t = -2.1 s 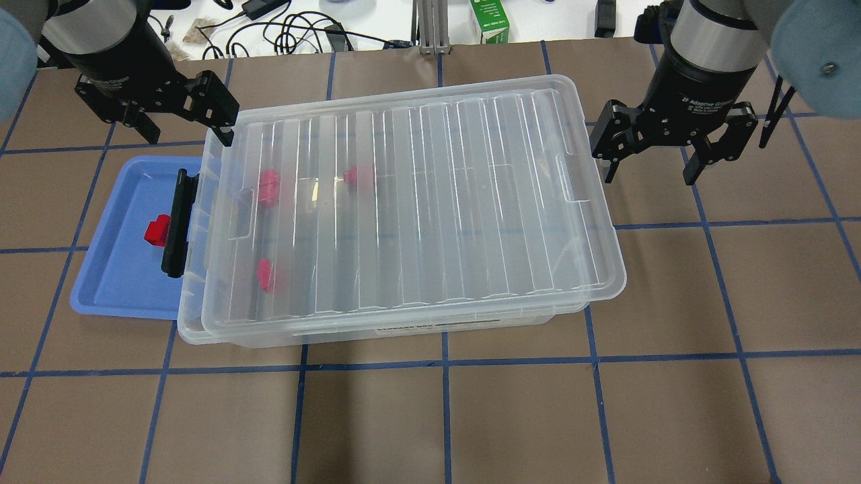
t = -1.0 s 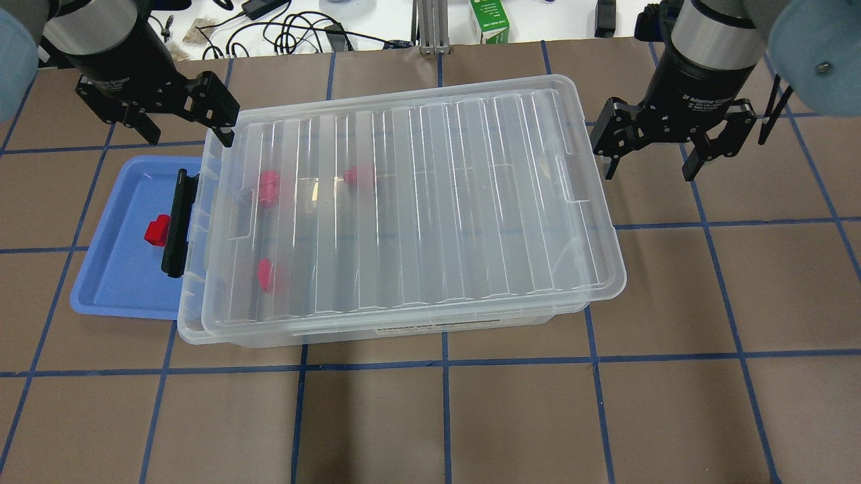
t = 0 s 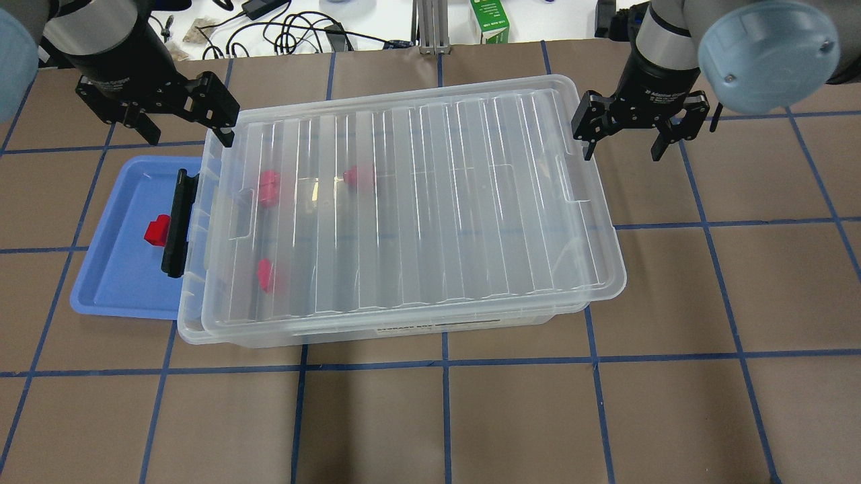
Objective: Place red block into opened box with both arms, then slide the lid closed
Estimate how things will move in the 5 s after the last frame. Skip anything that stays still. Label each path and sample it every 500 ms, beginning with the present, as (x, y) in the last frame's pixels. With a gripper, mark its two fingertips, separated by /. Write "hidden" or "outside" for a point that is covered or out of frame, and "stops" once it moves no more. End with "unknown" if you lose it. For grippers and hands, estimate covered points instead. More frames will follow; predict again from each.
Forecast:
clear plastic lid: (404, 202) (404, 202) (404, 202) (407, 202) (421, 201) (435, 200) (458, 198) (481, 196) (500, 195) (510, 194) (520, 193)
robot's right gripper: (589, 155)/(652, 156) (581, 163)/(640, 164) (578, 170)/(634, 171) (576, 171)/(632, 172) (592, 165)/(648, 167) (609, 162)/(665, 163) (636, 160)/(693, 159) (656, 160)/(713, 157) (677, 160)/(735, 154) (688, 160)/(746, 153) (699, 159)/(758, 152)

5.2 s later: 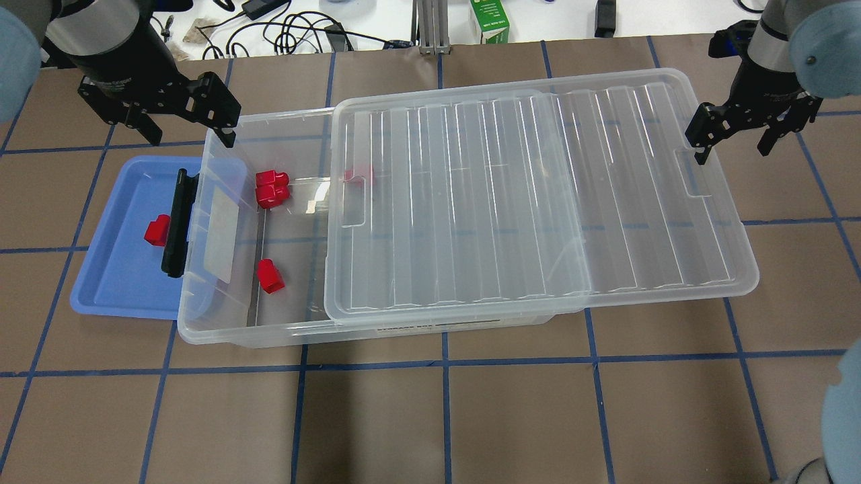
red block: (159, 230) (159, 230) (159, 230) (159, 230) (159, 230) (159, 230) (158, 229) (156, 227) (151, 220) (128, 188) (139, 162)
robot's left gripper: (162, 140)/(229, 141) (162, 140)/(229, 141) (156, 137)/(223, 140) (95, 139)/(158, 146) (55, 190)/(104, 196) (83, 224)/(125, 228) (119, 229)/(157, 232) (134, 232)/(164, 234) (144, 231)/(158, 233) (119, 196)/(134, 198) (125, 172)/(143, 173)
robot's right gripper: (701, 159)/(760, 151) (703, 158)/(762, 149) (715, 147)/(779, 139) (719, 144)/(794, 142) (690, 149)/(766, 149) (647, 161)/(721, 160) (637, 166)/(710, 165) stops

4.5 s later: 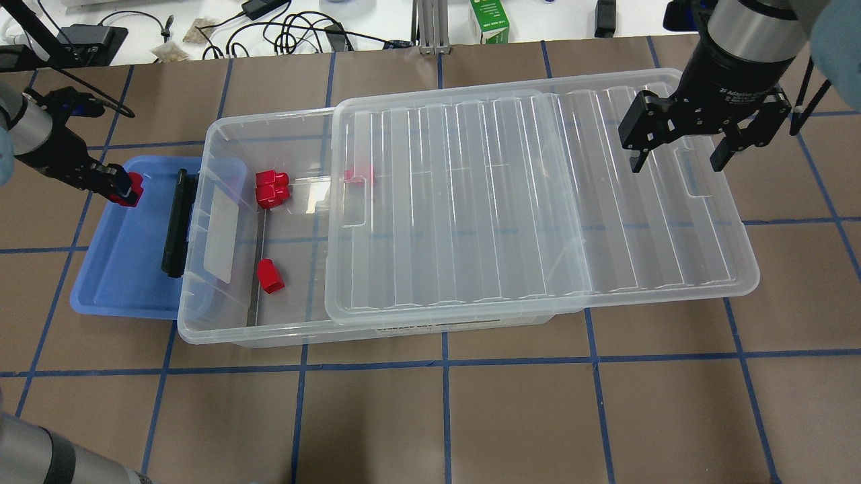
red block: (128, 190) (139, 163) (217, 180) (263, 208) (277, 225) (285, 233) (292, 238) (298, 243) stops
robot's left gripper: (119, 198)/(134, 199) (123, 173)/(140, 175) (211, 181)/(231, 181) (256, 215)/(274, 214) (270, 234)/(288, 233) (280, 240)/(297, 239) (286, 246)/(303, 245) (271, 236)/(310, 234) (242, 193)/(291, 191) (212, 159)/(271, 157) (217, 156)/(282, 160)
robot's right gripper: (637, 166)/(711, 166) (636, 163)/(709, 163) (636, 163)/(710, 163) (637, 164)/(711, 163) (638, 164)/(712, 164) (638, 164)/(712, 164) (638, 164)/(713, 164) (639, 165)/(713, 165) (640, 166)/(714, 166) (659, 161)/(729, 161) (743, 146)/(808, 138)

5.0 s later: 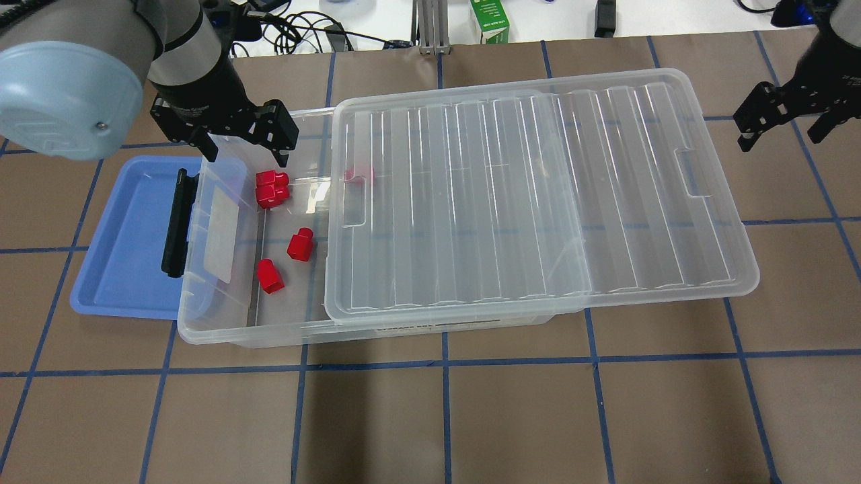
clear plastic lid: (523, 192) (523, 192) (523, 192) (523, 192) (523, 192) (522, 193) (507, 195) (484, 198) (456, 199) (435, 200) (420, 202)
robot's left gripper: (217, 156)/(281, 160) (179, 139)/(247, 141) (167, 137)/(235, 136) (169, 137)/(237, 136) (171, 140)/(239, 138) stops
robot's right gripper: (744, 145)/(809, 138) (742, 151)/(801, 143) (733, 159)/(789, 152) (727, 161)/(783, 155) (722, 161)/(777, 155) (719, 162)/(774, 156) (705, 169)/(760, 165) (678, 168)/(734, 165) (650, 166)/(707, 166) (628, 164)/(685, 165) (615, 164)/(673, 165)

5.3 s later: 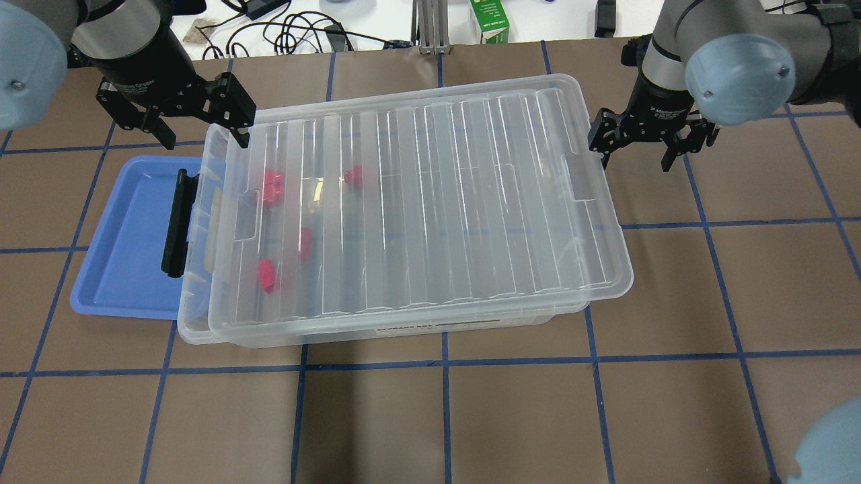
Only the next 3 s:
robot's right gripper: (604, 165)/(661, 167) (595, 166)/(652, 168) (598, 152)/(657, 154) (616, 122)/(683, 124) (597, 139)/(670, 143) (608, 145)/(683, 150) (610, 146)/(685, 151)

